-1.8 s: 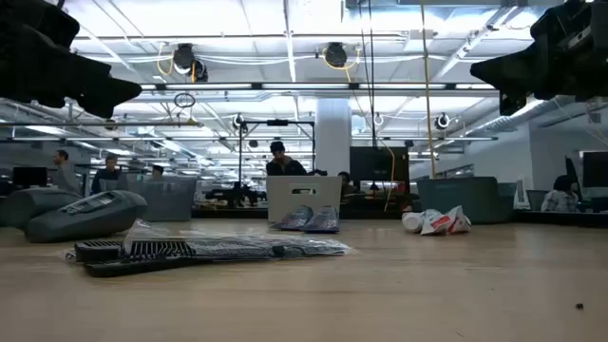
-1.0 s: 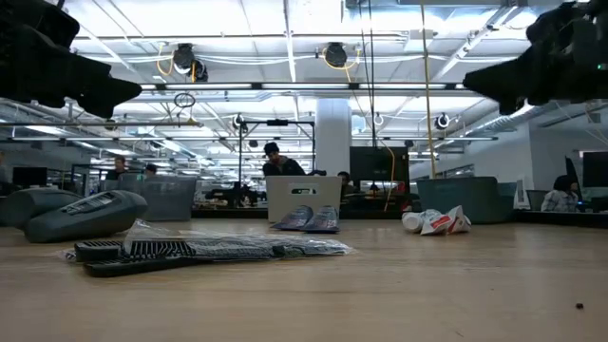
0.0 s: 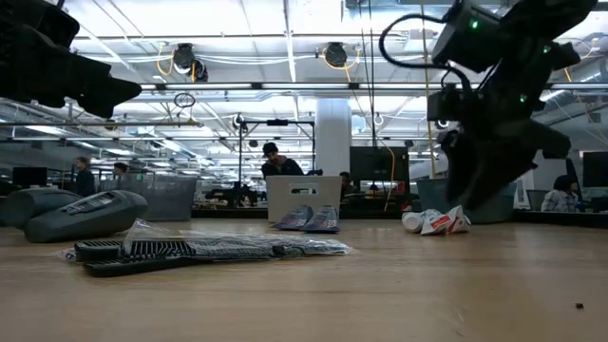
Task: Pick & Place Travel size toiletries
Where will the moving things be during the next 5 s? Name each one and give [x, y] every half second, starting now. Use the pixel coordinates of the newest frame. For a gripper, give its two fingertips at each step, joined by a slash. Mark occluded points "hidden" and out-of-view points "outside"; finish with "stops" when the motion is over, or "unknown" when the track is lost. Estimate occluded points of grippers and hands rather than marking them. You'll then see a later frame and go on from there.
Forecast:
white and red toothpaste tube: [457, 220] [457, 221] [458, 222] [454, 216] [442, 174] [433, 133] [437, 95] hidden hidden hidden hidden
white and red toothpaste tube: [436, 222] [428, 222] [420, 222] stops
white and red toothpaste tube: [420, 221] [414, 221] [409, 220] stops
robot's right gripper: [468, 222]/[450, 215] [472, 250]/[451, 240] [471, 248]/[459, 243] [463, 244]/[459, 242] [440, 192]/[438, 192] [429, 150]/[427, 151] [426, 123]/[425, 124] [513, 32]/[509, 36] outside outside outside

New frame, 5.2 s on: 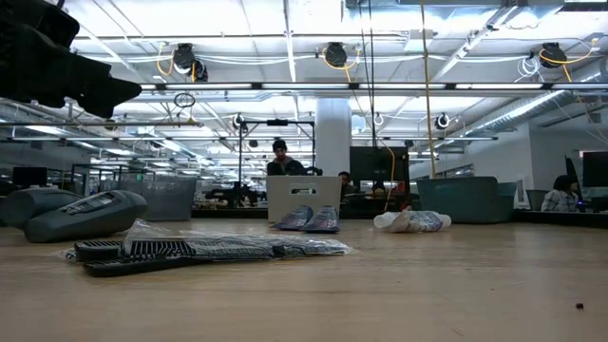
robot's right gripper: outside outside outside [443, 15]/[434, 23] [367, 60]/[372, 57] [364, 101]/[366, 100] [403, 196]/[398, 193] [436, 235]/[426, 229] [428, 247]/[416, 238] [420, 251]/[411, 243] [418, 249]/[413, 245]

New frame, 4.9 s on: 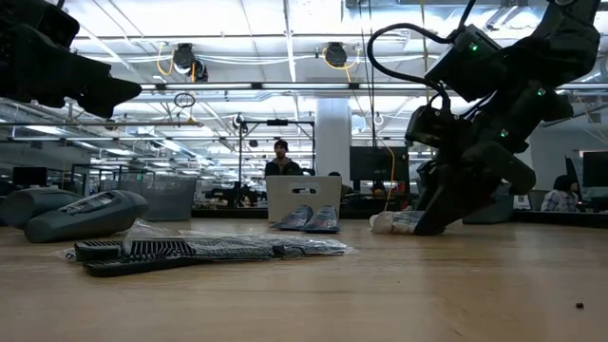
white and red toothpaste tube: [412, 223] [412, 222] [412, 221] [412, 221] [408, 193] [425, 133] [493, 46] hidden hidden hidden hidden
robot's right gripper: [419, 249]/[413, 245] [412, 244]/[409, 242] [412, 244]/[409, 242] [411, 244]/[409, 242] [397, 219]/[396, 218] [412, 147]/[409, 149] [485, 64]/[476, 73] outside outside outside outside

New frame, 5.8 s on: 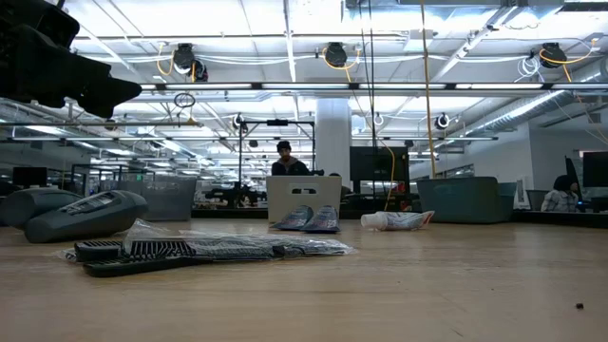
robot's right gripper: outside outside outside outside outside/[526, 4] [426, 86]/[427, 88] [408, 141]/[409, 145] [398, 186]/[392, 183] [396, 227]/[388, 222] [398, 237]/[390, 231] [397, 240]/[391, 234]

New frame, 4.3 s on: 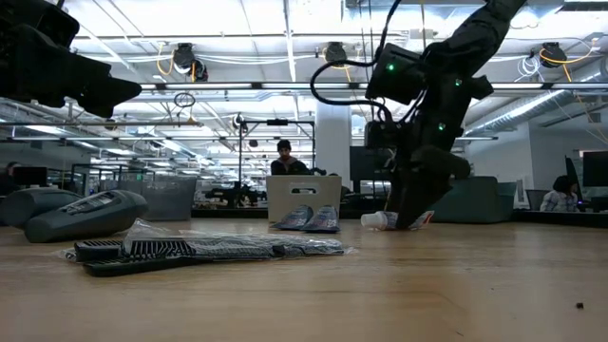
white and red toothpaste tube: [397, 221] [397, 221] [397, 221] [397, 221] [402, 219] [401, 215] [396, 198] [394, 175] [407, 130] [439, 111] [483, 87]
robot's right gripper: [399, 238]/[391, 231] [397, 239]/[390, 233] [398, 240]/[391, 235] [399, 241]/[393, 236] [399, 240]/[396, 238] [397, 239]/[397, 238] [389, 227]/[389, 227] [382, 190]/[382, 191] [396, 147]/[396, 148] [427, 126]/[426, 127] [467, 101]/[466, 103]

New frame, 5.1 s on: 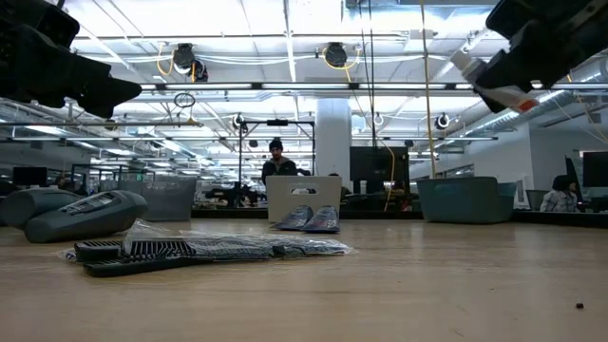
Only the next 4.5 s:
white and red toothpaste tube: [492, 82] [591, 21] hidden hidden hidden hidden hidden hidden hidden hidden
robot's right gripper: [479, 97]/[477, 99] [568, 17]/[563, 21] outside outside outside outside outside outside outside outside

